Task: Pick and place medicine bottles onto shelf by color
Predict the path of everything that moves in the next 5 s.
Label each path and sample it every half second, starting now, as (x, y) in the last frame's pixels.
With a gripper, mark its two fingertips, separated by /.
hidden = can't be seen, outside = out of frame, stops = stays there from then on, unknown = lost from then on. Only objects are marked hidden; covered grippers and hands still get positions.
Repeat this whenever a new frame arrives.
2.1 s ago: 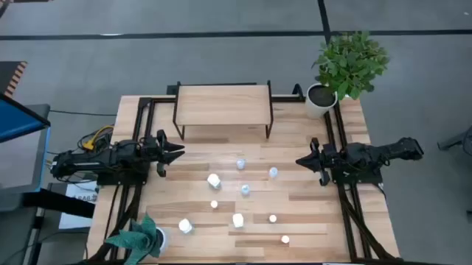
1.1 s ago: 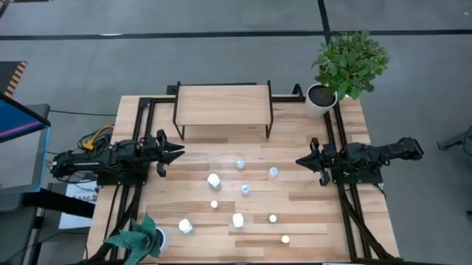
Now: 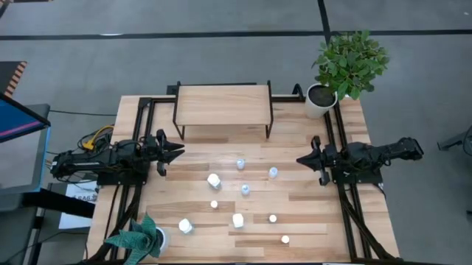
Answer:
robot's left gripper: (185, 147)/(185, 150) (185, 146)/(185, 150) (181, 143)/(181, 150) (181, 143)/(180, 154) (180, 137)/(181, 147) stops
robot's right gripper: (296, 160)/(296, 160) (299, 148)/(299, 147) (302, 144)/(302, 137) (306, 150)/(304, 140) (288, 152)/(288, 140) (279, 165)/(279, 155) (275, 172)/(275, 163) (273, 176)/(273, 166) stops

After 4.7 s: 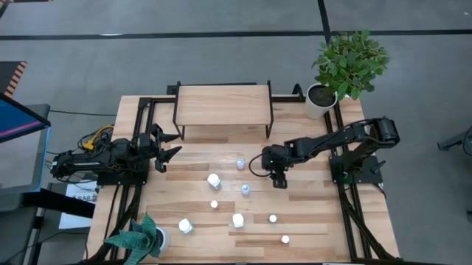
light blue medicine bottle: (273, 172) (273, 172) (272, 172) hidden hidden (229, 89) (232, 87) (231, 90) (231, 94) stops
robot's right gripper: (270, 178)/(269, 168) (272, 177)/(271, 168) (273, 177)/(273, 168) (269, 172)/(269, 166) (241, 125)/(242, 118) (227, 90)/(228, 84) (233, 92)/(234, 87) (233, 97)/(234, 91) (233, 98)/(234, 90) (233, 94)/(235, 85) (253, 127)/(254, 117)

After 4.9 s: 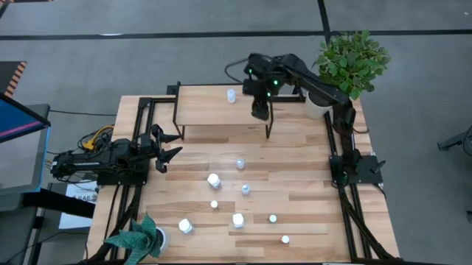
robot's right gripper: (252, 117)/(254, 107) (271, 165)/(269, 155) (287, 197)/(291, 187) (288, 222)/(295, 214) (277, 234)/(285, 227) (281, 241)/(289, 235) (279, 244)/(285, 237) (281, 241)/(288, 233) stops

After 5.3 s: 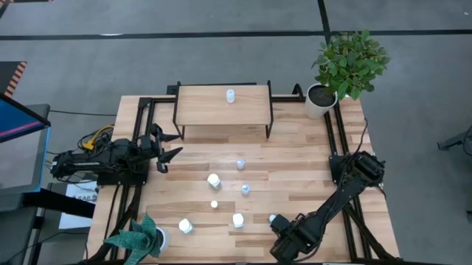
red bottle with white cap: hidden hidden hidden hidden hidden (257, 132) (262, 108) (261, 103) stops
robot's right gripper: (281, 244)/(289, 234) (282, 244)/(290, 234) (283, 242)/(288, 237) (278, 244)/(281, 238) (261, 188)/(262, 183) (259, 130)/(260, 125) (261, 106)/(262, 101) (257, 98)/(259, 93) (260, 103)/(261, 99) stops

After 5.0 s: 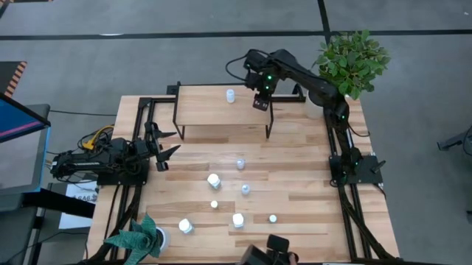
robot's left gripper: (177, 133)/(181, 145) (177, 133)/(181, 145) (177, 132)/(181, 143) (180, 135)/(182, 146) (183, 149)/(181, 158) (185, 155)/(182, 163) stops
robot's right gripper: (260, 104)/(262, 97) (263, 105)/(265, 98) (256, 118)/(259, 111) (255, 161)/(255, 152) (265, 194)/(264, 183) (283, 199)/(284, 189) (280, 220)/(281, 211) (273, 221)/(276, 211) stops

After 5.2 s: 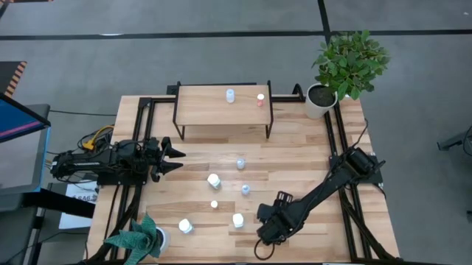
robot's right gripper: (273, 221)/(277, 208) (271, 217)/(274, 207) (273, 214)/(274, 209) (266, 191)/(267, 185) (255, 137)/(256, 132) (260, 108)/(263, 104) (259, 108)/(262, 104) (260, 110)/(263, 106) (259, 109)/(262, 104) (258, 110)/(263, 103) (259, 108)/(264, 100)

